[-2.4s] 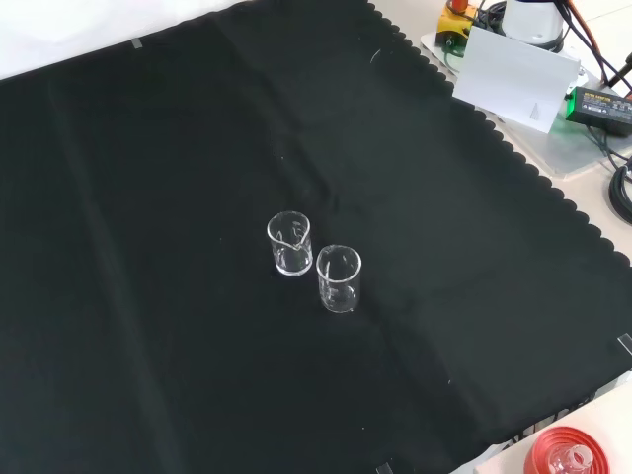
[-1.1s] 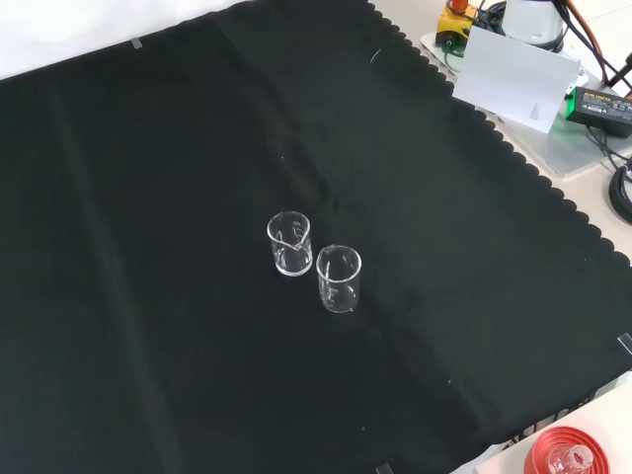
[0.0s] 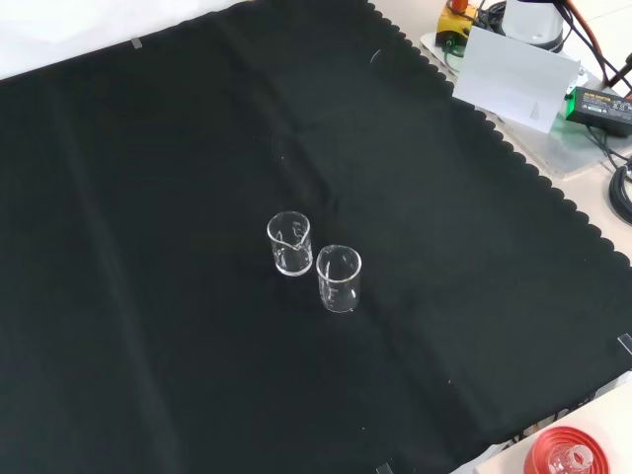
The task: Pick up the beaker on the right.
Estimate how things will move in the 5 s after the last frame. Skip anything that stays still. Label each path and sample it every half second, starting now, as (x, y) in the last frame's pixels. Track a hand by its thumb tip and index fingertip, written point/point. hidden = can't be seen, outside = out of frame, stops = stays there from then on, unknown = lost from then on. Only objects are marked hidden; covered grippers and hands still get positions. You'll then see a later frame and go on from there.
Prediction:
white five-fingered robot hand: outside (305, 60)/(248, 53) (306, 82)/(244, 77) (307, 117)/(238, 115) (306, 140)/(235, 143) (306, 157)/(234, 165) (306, 169)/(233, 178) (303, 178)/(231, 190) (305, 188)/(235, 203) (311, 197)/(241, 216) (315, 207)/(247, 228)

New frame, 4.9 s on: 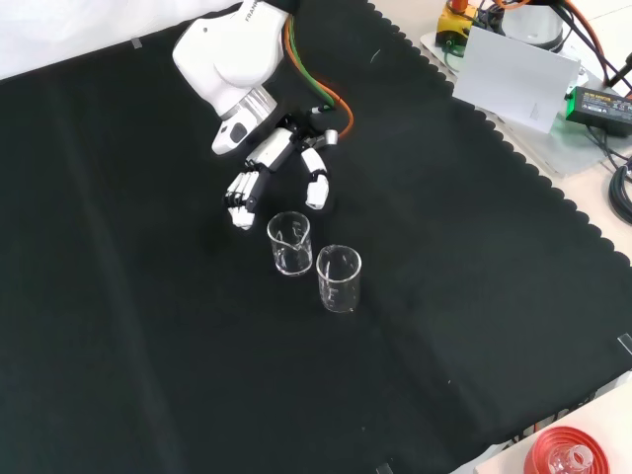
white five-fingered robot hand: (315, 205)/(246, 226) (317, 212)/(250, 235) (315, 216)/(250, 242) (319, 219)/(256, 245) (319, 222)/(256, 247) (319, 225)/(256, 249) (319, 227)/(257, 252) (319, 229)/(257, 254) (320, 233)/(259, 258) (321, 238)/(261, 262) (321, 243)/(267, 265)

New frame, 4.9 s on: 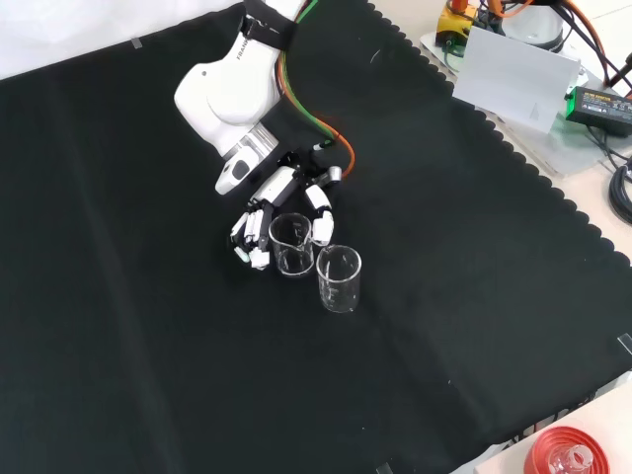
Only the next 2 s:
clear glass beaker: (292, 245) (296, 244) (292, 241) (290, 236) (288, 227)
white five-fingered robot hand: (320, 243)/(264, 266) (324, 245)/(279, 261) (320, 244)/(273, 257) (318, 238)/(271, 252) (317, 230)/(270, 243)

